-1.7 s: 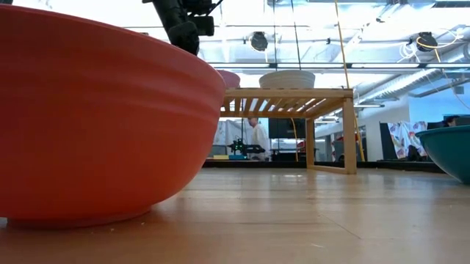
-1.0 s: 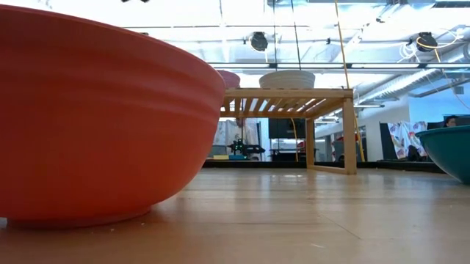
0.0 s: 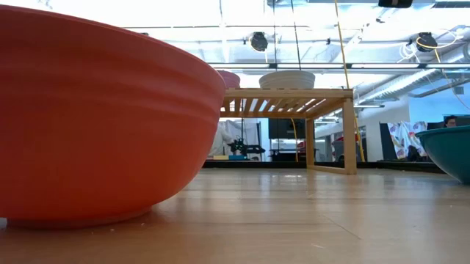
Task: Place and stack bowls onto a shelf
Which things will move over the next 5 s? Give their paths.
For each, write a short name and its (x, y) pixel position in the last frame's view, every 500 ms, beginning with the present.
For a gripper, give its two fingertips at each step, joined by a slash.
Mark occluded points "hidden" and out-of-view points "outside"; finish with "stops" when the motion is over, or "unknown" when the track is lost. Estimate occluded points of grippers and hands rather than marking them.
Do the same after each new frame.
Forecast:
robot's right gripper: outside outside (438, 0)/(432, 12) outside outside outside outside outside outside outside outside

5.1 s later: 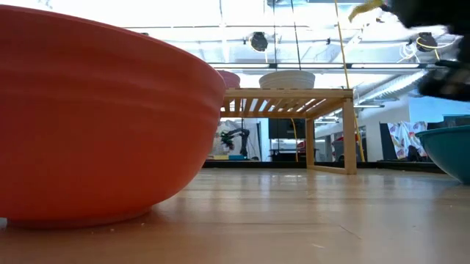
green bowl: hidden (400, 9) (347, 4) (337, 16) (319, 29) (311, 42) (308, 52) (310, 56) (312, 61) stops
robot's right gripper: outside (367, 36)/(367, 36) (322, 24)/(322, 24) (323, 34)/(323, 34) (299, 42)/(299, 42) (297, 60)/(297, 60) (300, 65)/(300, 65) (305, 73)/(305, 73) stops

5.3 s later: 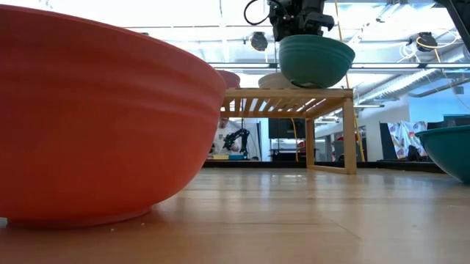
robot's right gripper: (305, 72)/(305, 72) (302, 72)/(302, 72) (302, 72)/(301, 73) (302, 72)/(301, 73) (299, 72)/(299, 73) (297, 72)/(297, 73) (297, 72)/(297, 73) (299, 67)/(298, 68) (299, 69)/(299, 70) (301, 59)/(300, 60) (312, 33)/(312, 34)

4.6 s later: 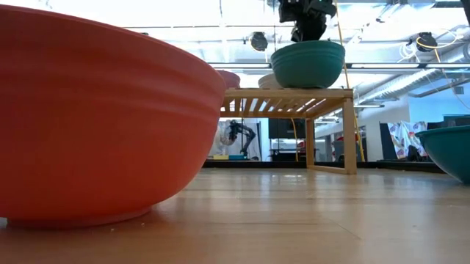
robot's right gripper: (301, 58)/(301, 58) (319, 23)/(318, 24) outside (368, 48)/(366, 50) (352, 63)/(350, 64) (340, 64)/(338, 64) (334, 64)/(333, 65) (367, 14)/(366, 16) outside stops

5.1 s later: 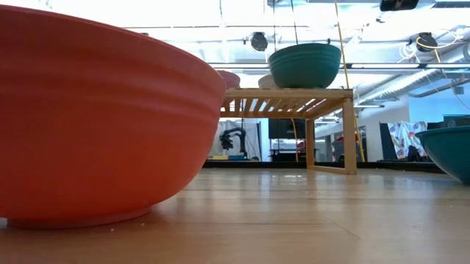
blue-gray bowl: hidden hidden hidden hidden hidden hidden hidden (35, 0) (121, 1) (167, 10) (185, 33)
robot's left gripper: outside outside outside outside outside outside outside outside (128, 3)/(128, 2) (168, 17)/(168, 16) (179, 44)/(179, 43)

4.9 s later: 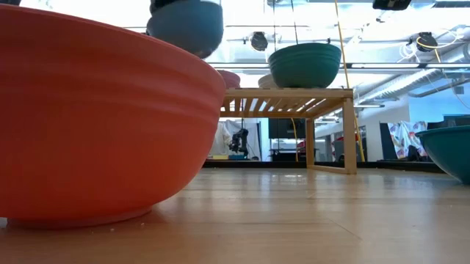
blue-gray bowl: (185, 30) (186, 44) (186, 57) (187, 65) (187, 65) (187, 65) (187, 65) (187, 65) (187, 65) (189, 65) (197, 65)
robot's left gripper: (179, 37)/(179, 37) (181, 59)/(181, 59) (182, 65)/(183, 65) (179, 69)/(180, 68) (181, 66)/(182, 65) (180, 64)/(181, 63) (176, 40)/(177, 39) (157, 51)/(158, 50) (139, 63)/(141, 62) (154, 59)/(155, 57) (161, 58)/(162, 56)

